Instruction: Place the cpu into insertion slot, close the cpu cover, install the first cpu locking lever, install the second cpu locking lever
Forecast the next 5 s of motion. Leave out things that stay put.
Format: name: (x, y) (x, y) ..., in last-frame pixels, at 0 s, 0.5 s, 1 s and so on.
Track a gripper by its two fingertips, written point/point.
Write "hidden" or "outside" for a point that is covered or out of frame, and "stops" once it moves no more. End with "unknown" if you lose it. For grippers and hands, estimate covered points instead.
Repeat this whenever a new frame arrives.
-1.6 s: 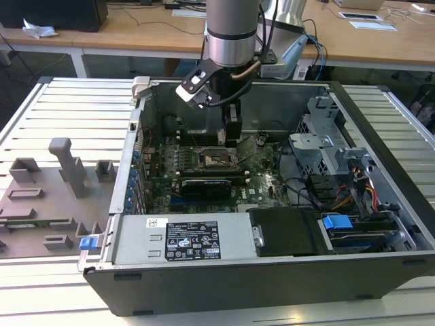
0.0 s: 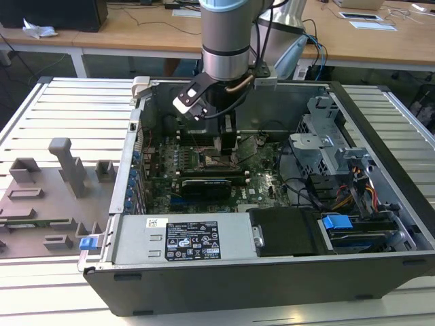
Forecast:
silver CPU chip: (226, 149) (225, 151) (225, 153) (225, 154) (225, 155) (225, 156) (225, 157) (222, 157) (220, 157) (218, 157) (216, 157)
gripper: (226, 155)/(224, 140) (226, 157)/(224, 143) (225, 160)/(224, 145) (225, 161)/(224, 146) (225, 162)/(224, 147) (225, 163)/(223, 149) (225, 164)/(223, 150) (225, 165)/(223, 151) (220, 165)/(219, 150) (216, 166)/(215, 152) (216, 167)/(215, 153)

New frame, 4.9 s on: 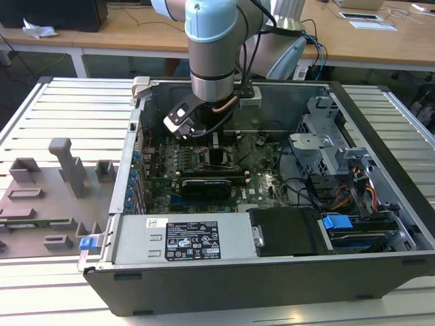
gripper: (216, 167)/(215, 153) (216, 167)/(215, 153) (216, 168)/(215, 152) (216, 163)/(215, 149) (217, 154)/(216, 148) (216, 147)/(216, 147) (214, 146)/(214, 146) (215, 140)/(215, 140) (216, 131)/(216, 131) stops

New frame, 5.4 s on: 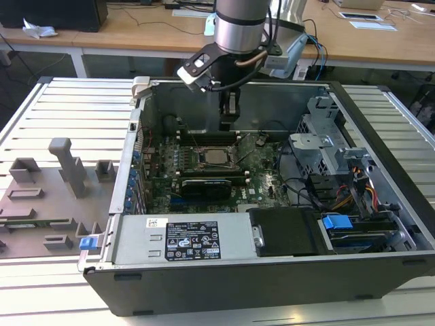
gripper: (223, 131)/(223, 131) (234, 131)/(234, 131) (242, 131)/(242, 131) (248, 131)/(248, 131) (253, 131)/(253, 131) (256, 132)/(256, 132) (262, 132)/(262, 132) (265, 134)/(265, 133) (264, 137)/(264, 137) (263, 142)/(263, 141) (259, 143)/(259, 143)

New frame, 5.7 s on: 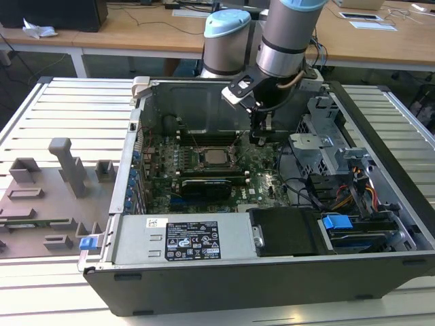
metal CPU socket cover: (240, 147) (235, 147) (233, 147) (232, 147) (228, 150) (220, 155) (217, 157) stops
gripper: (252, 143)/(252, 143) (248, 143)/(248, 143) (246, 143)/(246, 143) (242, 143)/(241, 143) (237, 143)/(237, 143) (232, 143)/(232, 143) (226, 144)/(226, 143) (220, 144)/(220, 144) (215, 144)/(215, 144) (207, 144)/(207, 144) (200, 145)/(200, 145)

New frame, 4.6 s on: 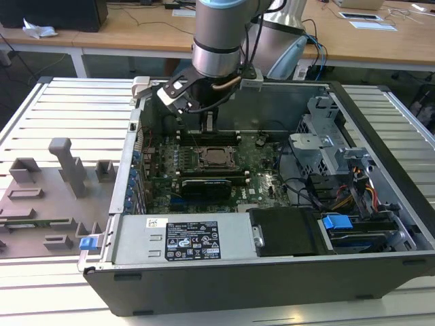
gripper: (204, 144)/(204, 144) (199, 145)/(199, 145) (197, 148)/(197, 147) (196, 150)/(196, 150) (196, 153)/(196, 152) (202, 154)/(202, 154) (202, 156)/(202, 156) (202, 156)/(202, 156) (204, 155)/(204, 155) (213, 155)/(213, 155) (226, 155)/(226, 155)

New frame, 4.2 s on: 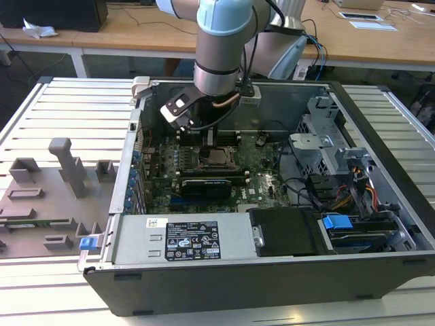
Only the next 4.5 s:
gripper: (206, 155)/(206, 155) (217, 155)/(217, 155) (226, 154)/(226, 154) (227, 150)/(227, 150) (227, 147)/(227, 147) (227, 146)/(227, 145) (228, 143)/(227, 143) stops

